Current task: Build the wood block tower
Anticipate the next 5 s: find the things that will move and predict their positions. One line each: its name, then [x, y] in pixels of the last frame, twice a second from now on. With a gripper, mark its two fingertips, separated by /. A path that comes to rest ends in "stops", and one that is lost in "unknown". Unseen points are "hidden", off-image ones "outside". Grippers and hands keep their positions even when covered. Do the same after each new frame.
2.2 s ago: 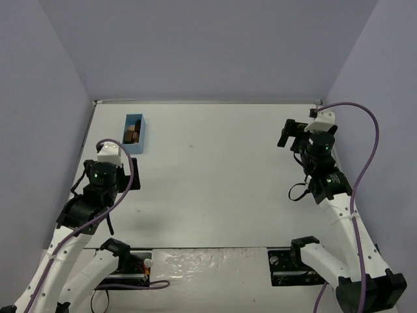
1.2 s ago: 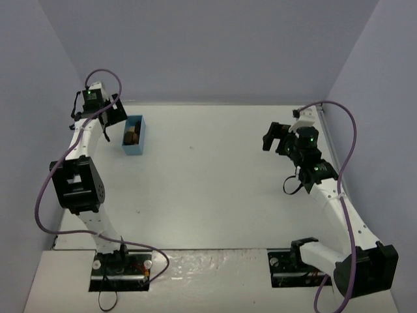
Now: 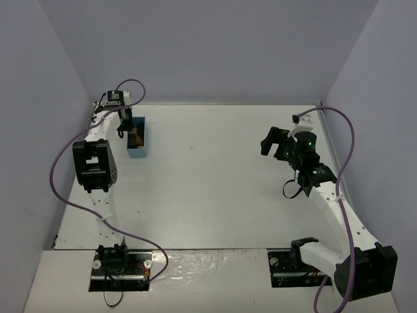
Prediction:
blue plastic bin: [137, 137] [161, 155] [178, 170] [180, 174] [180, 175] [180, 175] [180, 174] [180, 171] [180, 167] [169, 164] [152, 158]
brown arch block: [132, 140] [155, 162] [179, 183] [189, 189] [190, 190] [190, 190] [190, 190] [191, 190] stops
near-black arch block: [140, 128] hidden hidden hidden hidden hidden hidden hidden hidden [214, 165] [214, 165]
orange-red cube: hidden hidden hidden hidden hidden hidden hidden hidden [199, 175] [208, 177] [208, 177]
left gripper: [125, 128]/[130, 128] [159, 143]/[163, 144] [185, 152]/[190, 149] [187, 143]/[196, 139] [192, 143]/[202, 143] [195, 147]/[204, 148] [193, 148]/[199, 149] [189, 147]/[194, 147] [185, 147]/[189, 145] [171, 139]/[175, 135] [155, 127]/[161, 126]
right gripper: [264, 154]/[277, 157] [265, 154]/[278, 158] [266, 156]/[280, 161] [268, 159]/[281, 164] [268, 160]/[281, 166] [268, 161]/[281, 166] [268, 161]/[281, 166] [273, 168]/[287, 173] [278, 174]/[292, 180] [280, 179]/[294, 185] [278, 178]/[292, 183]

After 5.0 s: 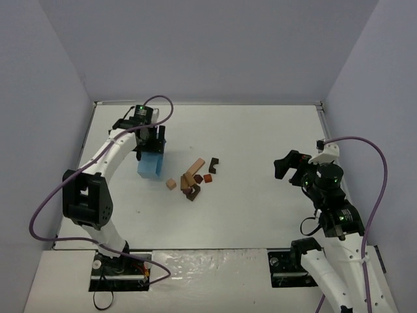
blue plastic bin: [152, 158] [160, 152] [152, 151] [149, 150] [139, 143] [123, 132] stops
left gripper: [156, 127]/[162, 127] [142, 126]/[149, 123] [130, 122]/[138, 120] [137, 124]/[145, 123] [132, 125]/[139, 125] [114, 124]/[119, 124] [126, 102]/[135, 101] [164, 131]/[175, 131] [205, 179]/[216, 177] [206, 180]/[216, 179] [198, 189]/[208, 193]
right gripper: [278, 177]/[293, 183] [276, 180]/[290, 185] [274, 183]/[289, 187] [274, 183]/[288, 188] [272, 182]/[286, 186] [268, 179]/[283, 183] [268, 178]/[283, 181] [271, 180]/[285, 184] [273, 183]/[287, 188] stops

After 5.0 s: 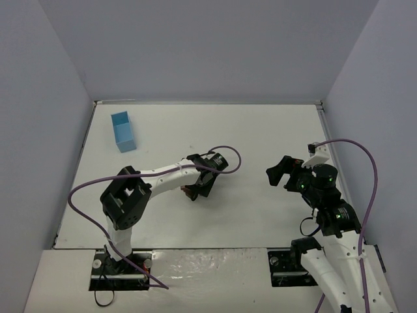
brown arch block: [194, 192] [194, 191] [193, 189] [193, 188] [193, 188] [193, 188] [192, 188] [195, 188] [198, 188] [217, 196] [227, 202]
tan rectangular block: [184, 182] [184, 182] [183, 182] [182, 182] [182, 182] [180, 181] [176, 179] [176, 179] [176, 179] hidden hidden
left gripper: [199, 188]/[208, 193] [196, 188]/[206, 191] [196, 185]/[207, 188] [195, 180]/[207, 184] [193, 183]/[205, 187] [190, 184]/[203, 189] [186, 185]/[200, 190] [189, 186]/[202, 190] [194, 185]/[204, 188] [211, 192]/[219, 193] [221, 193]/[228, 193]

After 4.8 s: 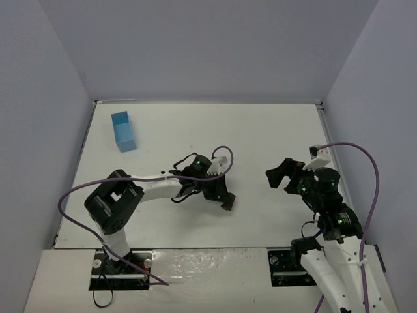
brown arch block: [228, 202] [226, 204] [224, 206] [224, 207] [222, 207] [217, 201] [196, 174] [178, 152] [172, 151] [174, 151] [175, 151]
left gripper: [222, 196]/[228, 197] [219, 187]/[227, 186] [217, 178]/[226, 176] [225, 178]/[235, 178] [216, 204]/[230, 209] [214, 199]/[228, 203] [191, 173]/[204, 173] [172, 153]/[183, 149] [166, 151]/[177, 146] [165, 147]/[182, 140] [179, 124]/[189, 123]
right gripper: [273, 187]/[287, 191] [273, 188]/[287, 192] [272, 188]/[287, 192] [273, 188]/[287, 192] [274, 189]/[288, 193] [273, 190]/[287, 194] [273, 191]/[287, 195] [272, 188]/[287, 192] [271, 181]/[285, 184] [271, 179]/[285, 182] [268, 177]/[283, 180]

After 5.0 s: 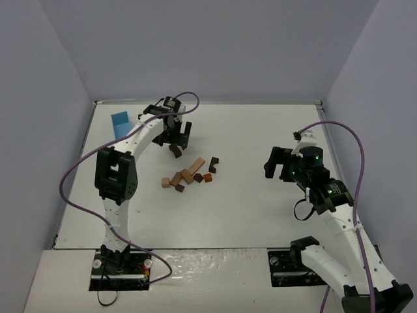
left gripper: [179, 124]/[189, 123] [184, 129]/[194, 131] [186, 131]/[196, 135] [185, 132]/[193, 135] [180, 128]/[188, 129] [175, 124]/[182, 124] [174, 124]/[183, 123] [177, 124]/[187, 123] [198, 130]/[208, 130] [218, 137]/[229, 138] [211, 150]/[220, 151]

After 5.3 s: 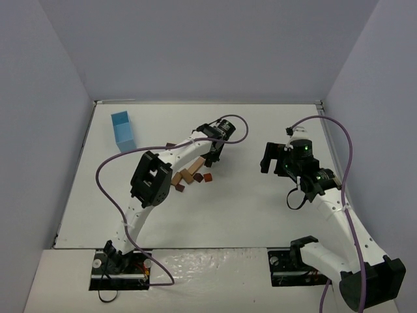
near-black arch block: [210, 160] hidden hidden hidden [219, 176] [219, 176] [219, 176] [219, 175] [217, 172] [204, 165] [178, 161]
left gripper: [207, 157]/[216, 159] [219, 164]/[224, 166] [217, 169]/[218, 161] [216, 171]/[225, 170] [212, 173]/[231, 178] [208, 176]/[223, 174] [211, 179]/[224, 171] [213, 179]/[225, 171] [212, 175]/[223, 170] [199, 168]/[210, 166] [174, 162]/[184, 164]
right gripper: [264, 171]/[278, 174] [269, 171]/[282, 175] [275, 171]/[289, 175] [280, 169]/[294, 174] [286, 173]/[301, 178] [284, 178]/[300, 182] [279, 182]/[295, 185] [276, 183]/[291, 186] stops

